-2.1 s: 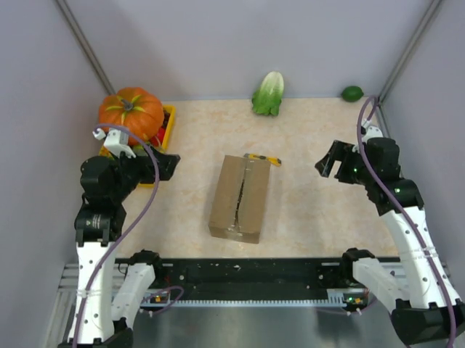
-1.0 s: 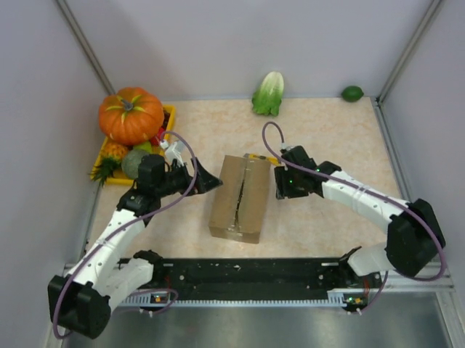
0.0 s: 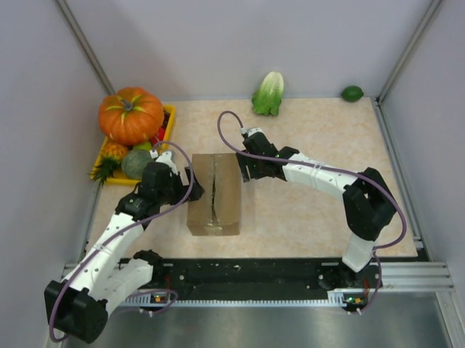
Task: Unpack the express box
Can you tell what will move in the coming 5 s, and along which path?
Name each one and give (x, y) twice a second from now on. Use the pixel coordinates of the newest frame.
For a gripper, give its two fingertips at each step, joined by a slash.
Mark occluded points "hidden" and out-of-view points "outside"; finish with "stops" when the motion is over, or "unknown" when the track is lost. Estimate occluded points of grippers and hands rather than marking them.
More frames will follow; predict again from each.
yellow utility knife: hidden (263, 159) (263, 159) (264, 159) (267, 159) (265, 163) (264, 164) (265, 164) (265, 164) (258, 157) (244, 148)
robot's left gripper: (181, 194)/(203, 190) (172, 186)/(195, 182) (171, 183)/(195, 179) (172, 183)/(196, 178) (173, 179)/(197, 175) (173, 176)/(197, 172) (176, 175)/(200, 172) (176, 175)/(199, 172) (176, 175)/(199, 172) (177, 175)/(200, 172) (192, 165)/(212, 162)
robot's right gripper: (245, 175)/(262, 170) (262, 165)/(277, 157) (264, 161)/(277, 153) (267, 162)/(273, 159) (268, 163)/(273, 161) (269, 163)/(273, 162) (262, 164)/(272, 161) (261, 165)/(269, 161) (262, 164)/(266, 162) (261, 152)/(265, 151) (238, 149)/(242, 147)

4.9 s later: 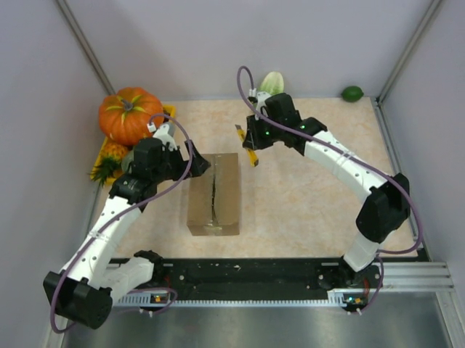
yellow utility knife: (247, 146) (223, 162) (219, 167) (218, 166) (217, 159) (217, 117) (226, 107) (225, 110) (222, 136) (225, 145) (229, 143)
robot's left gripper: (189, 167)/(210, 163) (200, 157)/(217, 152) (203, 155)/(213, 149) (212, 155)/(213, 154) (213, 147)/(213, 147) (210, 103)/(210, 103) (222, 95)/(222, 95) (215, 105)/(222, 106) (214, 125)/(215, 137) (214, 136)/(213, 143) (214, 135)/(214, 135)
robot's right gripper: (244, 145)/(248, 144) (216, 164)/(220, 162) (214, 165)/(217, 163) (213, 166)/(217, 164) (213, 156)/(232, 146) (224, 138)/(240, 136) (227, 123)/(228, 122) (230, 123)/(231, 123) (233, 151)/(233, 150) (234, 157)/(234, 156) (234, 162)/(237, 144)

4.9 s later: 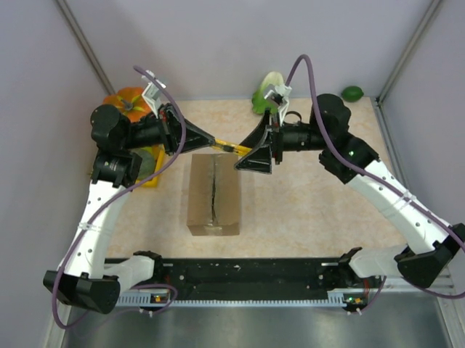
taped cardboard box: (214, 194) (214, 194) (214, 194) (214, 194) (214, 194) (214, 194) (214, 194) (214, 194) (214, 194) (225, 192) (235, 190)
yellow utility knife: (230, 147) (225, 116) (222, 107) (225, 106) (225, 106) (225, 107) (227, 110) (239, 119) (254, 140) (259, 151) (252, 157)
robot's left gripper: (214, 139)/(214, 139) (203, 111)/(203, 111) (201, 108)/(201, 108) (205, 107)/(205, 107) (205, 107)/(205, 107) (205, 109)/(205, 109) (204, 111)/(204, 111) (195, 121)/(205, 117) (184, 191)/(203, 182) (198, 200)/(213, 192) (207, 187)/(221, 178)
robot's right gripper: (234, 164)/(236, 149) (228, 134)/(228, 119) (221, 105)/(220, 101) (215, 102)/(216, 101) (213, 111)/(215, 110) (213, 111)/(215, 110) (213, 111)/(214, 111) (235, 114)/(236, 114) (249, 138)/(251, 138) (252, 151)/(253, 150) (244, 155)/(246, 155)

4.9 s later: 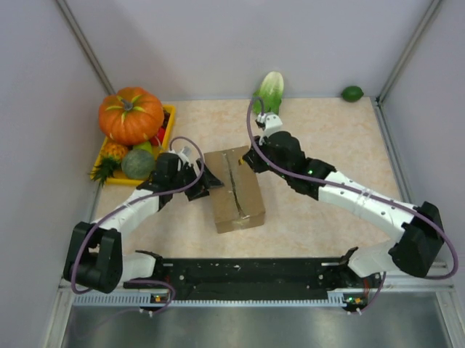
taped cardboard box: (235, 190) (235, 190) (235, 190) (235, 190) (235, 190) (236, 190) (240, 190) (242, 190) (243, 191) stops
robot's left gripper: (210, 192)/(223, 183) (201, 171)/(216, 161) (204, 169)/(215, 162) (205, 169)/(215, 162) (206, 168)/(215, 162) (209, 168)/(216, 162) (213, 167)/(218, 162) stops
robot's right gripper: (246, 156)/(247, 155) (232, 154)/(234, 154) (227, 145)/(228, 145) (227, 148)/(229, 148) (228, 151)/(229, 150) (229, 152)/(231, 152) (233, 155)/(235, 155) (236, 157)/(238, 157) (239, 166)/(240, 166) (241, 171)/(242, 171) (244, 177)/(245, 177)

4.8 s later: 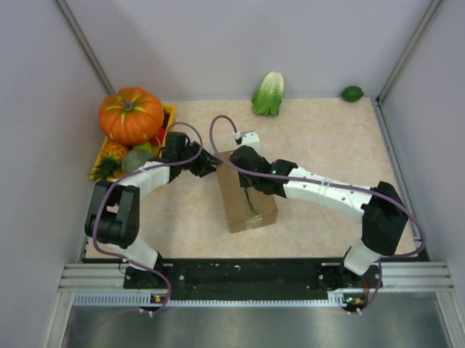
taped cardboard box: (246, 189) (246, 189) (246, 189) (246, 189) (246, 189) (246, 189) (246, 189) (243, 187) (241, 184) (242, 182) (243, 179)
robot's left gripper: (216, 168)/(220, 162) (217, 168)/(221, 162) (217, 168)/(221, 162) (217, 168)/(221, 162) (218, 168)/(221, 162) (218, 168)/(221, 162) (218, 168)/(221, 163) (214, 178)/(224, 167) (218, 194)/(227, 185) (222, 193)/(227, 187) (225, 191)/(229, 186)
robot's right gripper: (243, 176)/(244, 175) (244, 179)/(246, 179) (246, 183)/(247, 183) (249, 191)/(250, 190) (251, 194)/(253, 194) (253, 198)/(255, 197) (253, 199)/(254, 198) (250, 200)/(252, 199) (241, 188)/(243, 187) (242, 180)/(243, 179) (250, 184)/(252, 183)

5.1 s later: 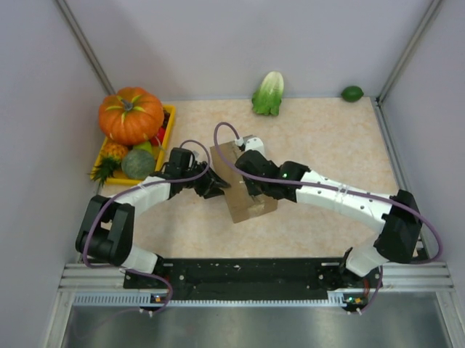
taped cardboard box: (243, 179) (243, 179) (243, 179) (242, 177) (242, 174) (242, 173) (242, 173) (243, 173) (243, 175) (238, 184) (237, 189)
yellow utility knife: hidden hidden (263, 195) (269, 199) (275, 202) (277, 201) (274, 197) (276, 195) (286, 186) (283, 180) (284, 171)
robot's left gripper: (225, 191)/(229, 186) (225, 191)/(229, 185) (225, 190)/(229, 185) (225, 189)/(229, 184) (223, 185)/(228, 179) (206, 148)/(218, 140) (205, 132)/(220, 128) (218, 139)/(227, 137) (210, 154)/(219, 152) (200, 180)/(208, 178) (186, 179)/(198, 175)
robot's right gripper: (250, 184)/(252, 184) (253, 189)/(255, 189) (259, 193)/(260, 192) (267, 198)/(268, 197) (274, 202)/(275, 202) (277, 201)/(279, 201) (272, 195)/(273, 195) (276, 193)/(277, 192) (285, 185)/(286, 185) (281, 179)/(282, 179) (283, 168)/(285, 168)

